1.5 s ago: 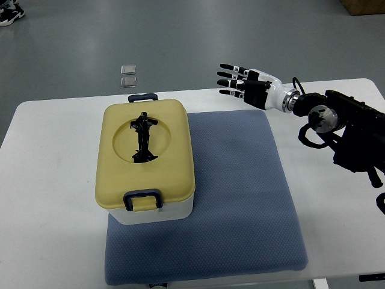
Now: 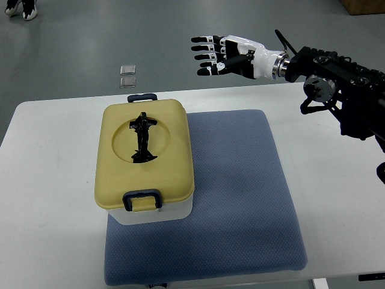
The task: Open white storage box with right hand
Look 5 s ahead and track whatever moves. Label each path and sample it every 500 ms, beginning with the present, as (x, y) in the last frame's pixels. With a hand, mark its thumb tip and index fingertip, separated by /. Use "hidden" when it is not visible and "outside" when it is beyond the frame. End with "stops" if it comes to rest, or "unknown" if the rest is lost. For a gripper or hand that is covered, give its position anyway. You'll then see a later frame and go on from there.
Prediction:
yellow box lid with black handle: (145, 154) (145, 154) (145, 154) (145, 154) (145, 154) (145, 154) (145, 154) (145, 154) (144, 152) (143, 137) (170, 93)
right white and black robot hand: (209, 71)/(191, 40) (182, 97)/(153, 54) (167, 110)/(118, 72) (158, 137)/(100, 118) (148, 140)/(87, 124) (153, 144)/(95, 131) (154, 146)/(106, 138) (152, 140)/(124, 142) (149, 131)/(132, 139) (146, 108)/(129, 114) (176, 61)/(159, 63)

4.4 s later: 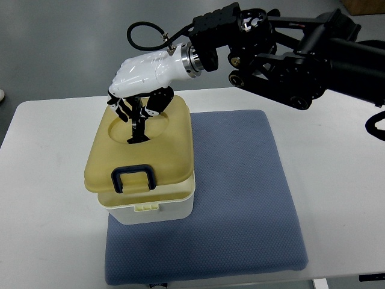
yellow box lid with black handle: (141, 143) (165, 95) (205, 80) (237, 92) (248, 110) (241, 130) (237, 143) (233, 148) stops
right white and black robot hand: (143, 114)/(126, 121) (171, 63)/(154, 65) (216, 48)/(199, 51) (245, 67)/(228, 68) (257, 87)/(242, 87) (251, 108)/(234, 106) (245, 122)/(204, 102) (244, 123)/(201, 95) (228, 102)/(205, 64) (221, 78)/(215, 48) (224, 75)/(215, 53)
human hand on the left: outside outside outside outside outside outside (22, 1)/(19, 6) (7, 1)/(4, 4) outside outside outside

